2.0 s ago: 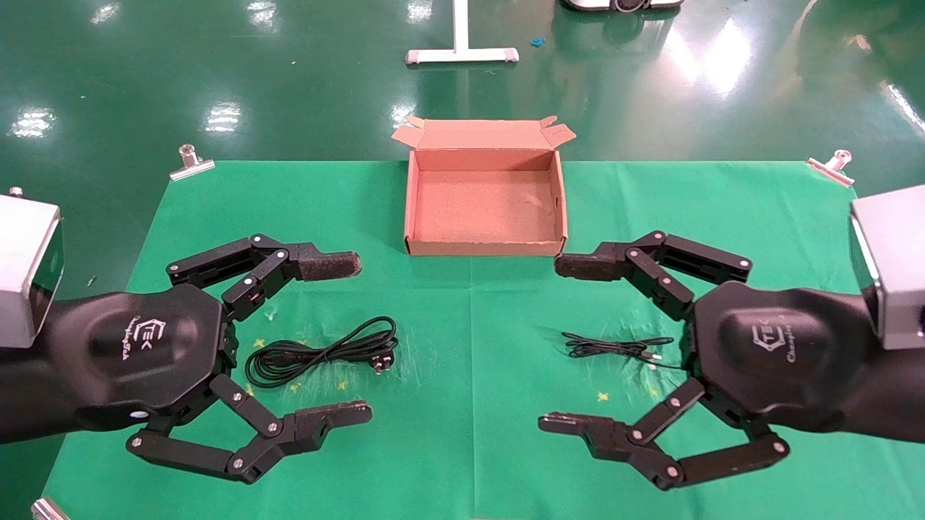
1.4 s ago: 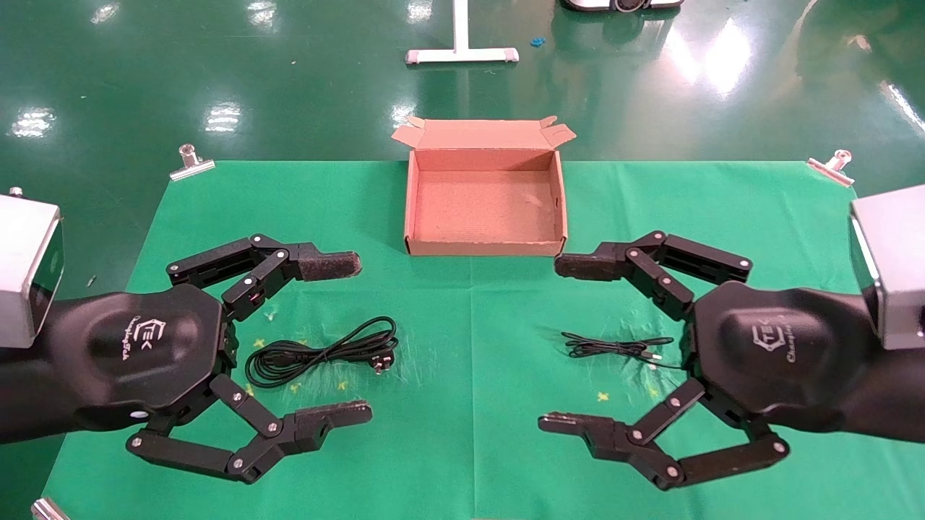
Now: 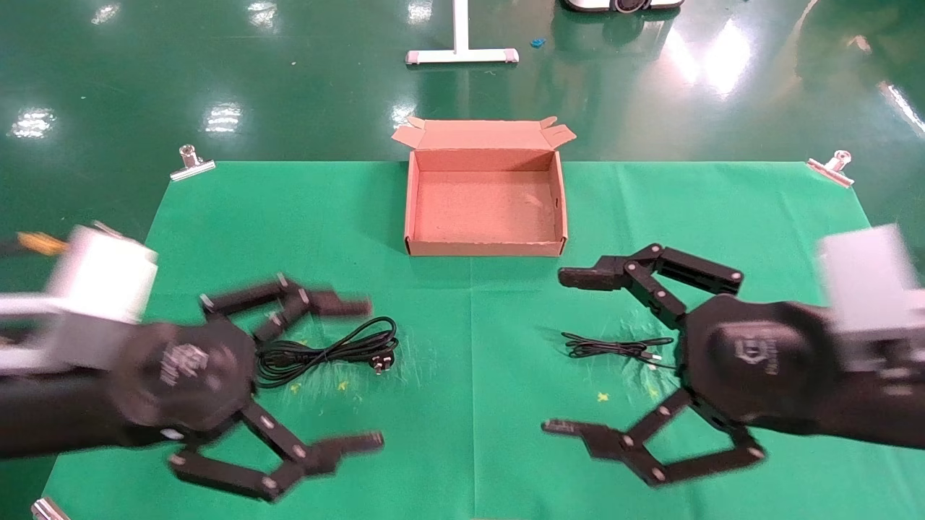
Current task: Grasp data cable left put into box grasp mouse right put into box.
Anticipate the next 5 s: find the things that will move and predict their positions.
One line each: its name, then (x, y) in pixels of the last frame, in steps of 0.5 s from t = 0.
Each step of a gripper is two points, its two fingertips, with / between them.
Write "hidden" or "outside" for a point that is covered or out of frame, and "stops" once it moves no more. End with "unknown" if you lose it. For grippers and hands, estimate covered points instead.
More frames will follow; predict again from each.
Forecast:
robot's left gripper: (367, 443)/(363, 347) (328, 415)/(323, 349) (317, 373)/(311, 315) (325, 369)/(318, 313) (322, 368)/(315, 312) (323, 369)/(315, 313) (323, 369)/(315, 313) (323, 369)/(315, 313) (323, 369)/(315, 313) (323, 367)/(316, 315) (326, 358)/(321, 324)
robot's right gripper: (568, 408)/(579, 304) (577, 408)/(590, 318) (570, 402)/(584, 312) (576, 404)/(590, 313) (578, 403)/(593, 313) (587, 399)/(601, 316) (607, 393)/(621, 331) (605, 366)/(621, 311) (613, 364)/(630, 312) (612, 362)/(628, 314) (610, 355)/(621, 321)

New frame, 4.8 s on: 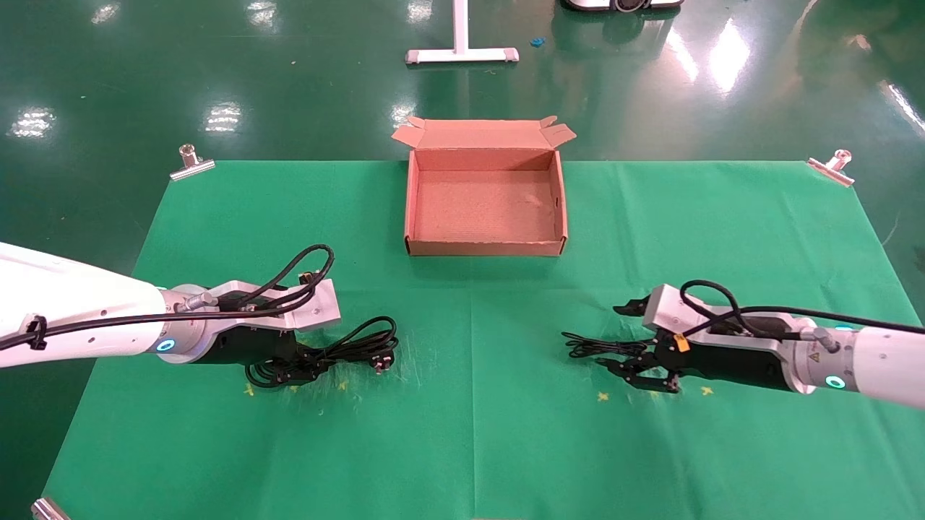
coiled black power cable: (321, 354) (321, 348) (321, 342) (326, 245) (411, 179) (480, 187) (489, 207) (487, 224) stops
black wired mouse: (694, 339) (694, 339) (694, 338) (692, 295) (678, 186) (702, 155) (717, 159) (688, 151) (585, 185) (483, 218) (480, 204)
robot's left gripper: (324, 362)/(319, 320) (326, 352)/(323, 331) (325, 345)/(324, 337) (319, 261)/(317, 253) (429, 179)/(427, 172) (486, 204)/(485, 197) (482, 198)/(481, 188) (359, 133)/(351, 110) (278, 124)/(255, 77) (275, 131)/(246, 74) (275, 133)/(244, 74)
robot's right gripper: (611, 359)/(624, 317) (610, 348)/(617, 327) (611, 340)/(613, 334) (626, 260)/(628, 256) (682, 137)/(684, 134) (726, 76)/(729, 72) (726, 55)/(730, 51) (690, 38)/(693, 34) (543, 73)/(546, 69) (492, 119)/(494, 115) (480, 111)/(482, 107)

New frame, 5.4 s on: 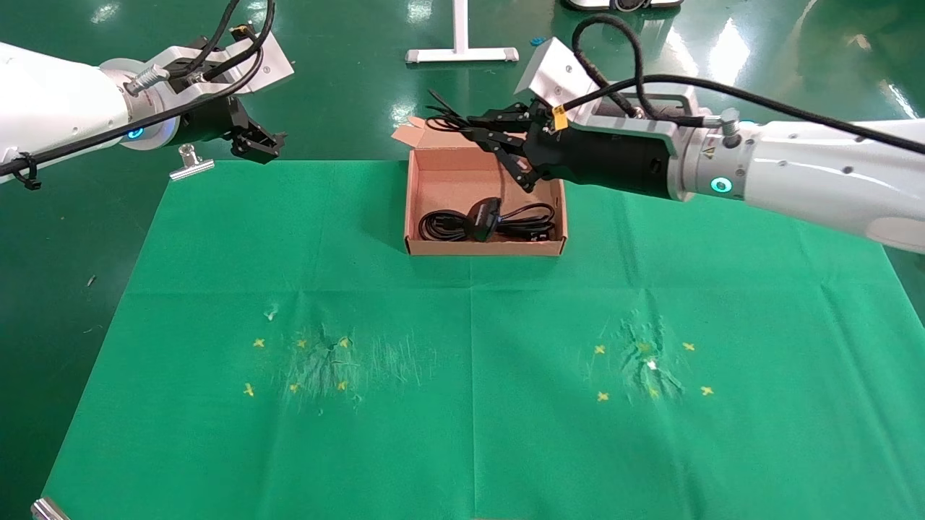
black wired mouse: (478, 192) (489, 203) (489, 211) stops
robot's left gripper: (274, 133)/(243, 74) (274, 133)/(243, 74) (274, 133)/(243, 74) (274, 133)/(243, 74) (274, 133)/(243, 74) (274, 133)/(243, 74) (274, 134)/(243, 75) (301, 207)/(271, 156) (352, 297)/(325, 249) (392, 349)/(370, 292) (387, 383)/(374, 293)
robot's right gripper: (482, 134)/(484, 130) (514, 156)/(516, 153) (518, 164)/(521, 158) (514, 173)/(524, 151) (512, 210)/(536, 167) (514, 246)/(545, 189) (526, 292)/(553, 219) (555, 377)/(569, 271) (566, 404)/(575, 286) stops

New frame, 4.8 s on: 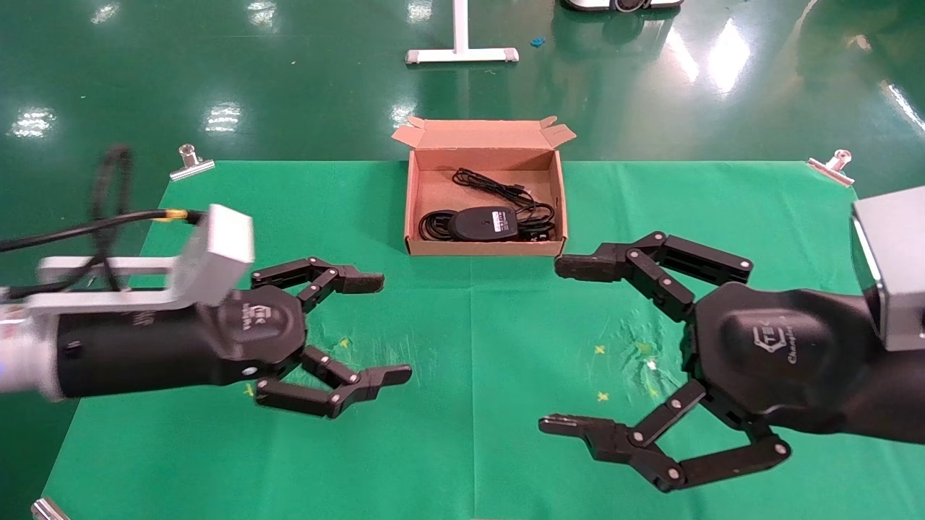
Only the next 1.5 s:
robot's left gripper: (398, 369)/(380, 296) (353, 404)/(347, 284) stops

